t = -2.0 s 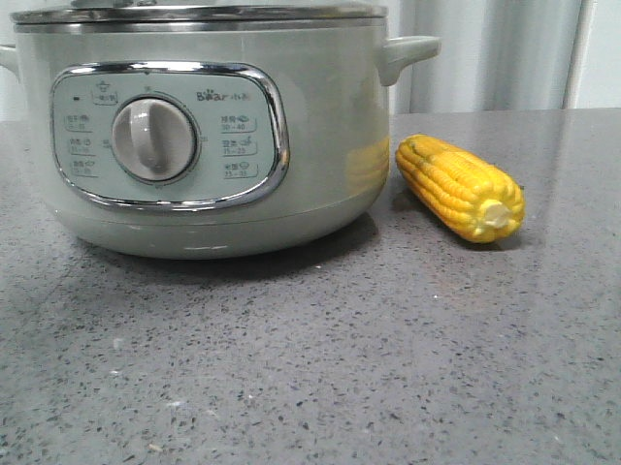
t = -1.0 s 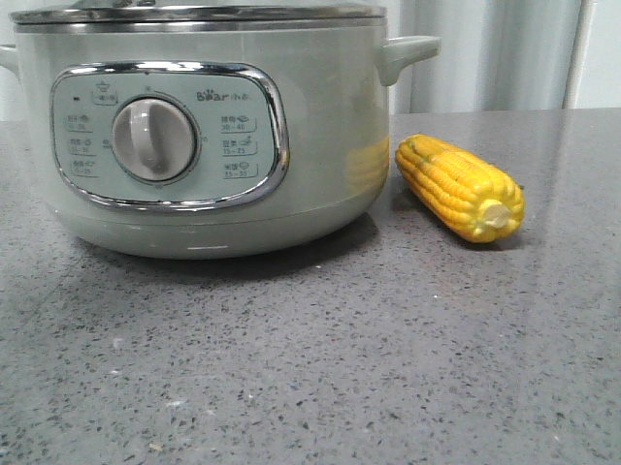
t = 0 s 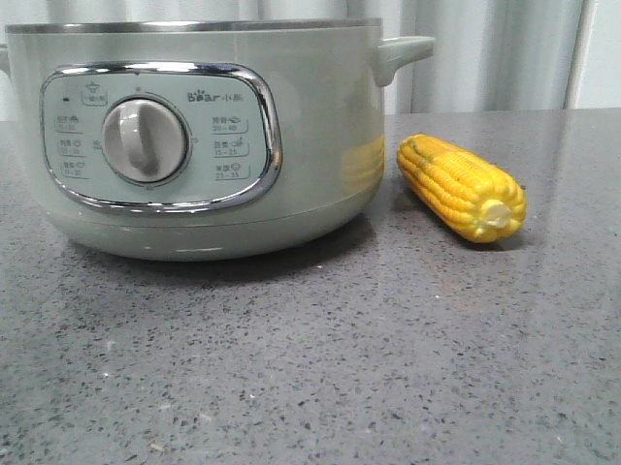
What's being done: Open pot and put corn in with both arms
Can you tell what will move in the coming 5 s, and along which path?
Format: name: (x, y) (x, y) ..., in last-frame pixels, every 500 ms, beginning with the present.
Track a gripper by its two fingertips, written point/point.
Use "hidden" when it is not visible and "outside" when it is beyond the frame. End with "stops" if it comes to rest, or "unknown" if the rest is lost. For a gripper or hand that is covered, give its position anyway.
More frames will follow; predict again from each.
glass pot lid: hidden hidden hidden hidden hidden hidden (8, 214) (10, 192) (13, 202) (16, 215) (16, 215)
yellow corn cob: (460, 188) (460, 188) (460, 188) (460, 188) (460, 188) (460, 188) (460, 188) (460, 188) (453, 187) (446, 187) (553, 107)
right gripper: outside outside outside (559, 80)/(619, 93) (555, 90)/(619, 102) (552, 100)/(619, 112) (548, 110)/(619, 121) (541, 136)/(619, 149) (480, 165)/(559, 172) (430, 186)/(490, 184) (549, 102)/(613, 101)

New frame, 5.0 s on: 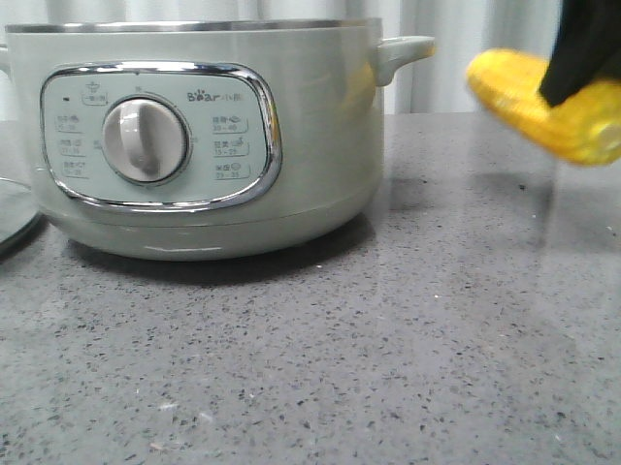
yellow corn cob: (553, 107) hidden hidden (217, 15) hidden hidden hidden hidden hidden hidden hidden
right gripper: (549, 102)/(613, 101) outside outside (228, 0)/(280, 6) outside outside outside outside outside outside outside

